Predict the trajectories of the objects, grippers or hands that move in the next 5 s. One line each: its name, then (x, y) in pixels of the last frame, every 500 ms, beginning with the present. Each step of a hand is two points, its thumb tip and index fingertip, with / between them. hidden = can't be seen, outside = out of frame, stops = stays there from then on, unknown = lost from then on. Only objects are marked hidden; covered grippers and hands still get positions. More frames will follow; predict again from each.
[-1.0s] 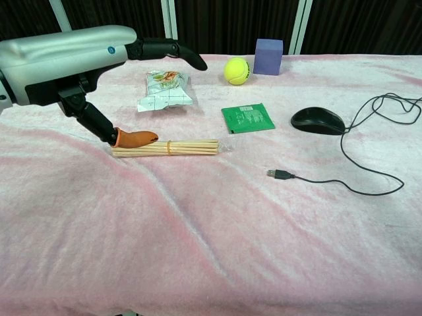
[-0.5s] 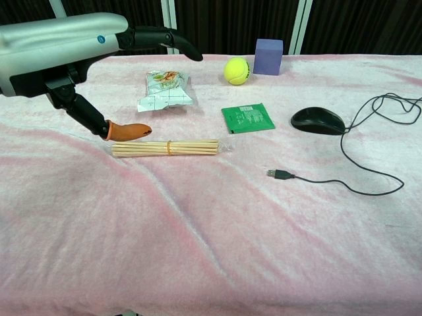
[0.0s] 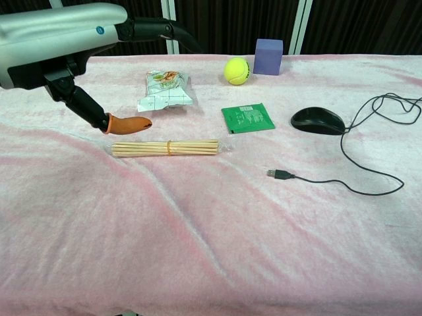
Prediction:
black USB plug of mouse cable: (281, 174) (281, 174) (281, 174) (281, 174) (281, 174) (281, 174) (281, 174) (281, 174) (280, 170) (297, 135) (355, 65)
left robot hand: (151, 123)/(200, 51) (42, 61)/(82, 0) outside outside outside outside outside outside outside outside outside
right robot hand: outside outside outside (396, 164)/(384, 126) (340, 166)/(334, 147) (307, 172)/(305, 158) (290, 177)/(290, 167) (285, 178)/(285, 170) (284, 174)/(285, 166) (302, 142)/(302, 132) (363, 76)/(361, 62)

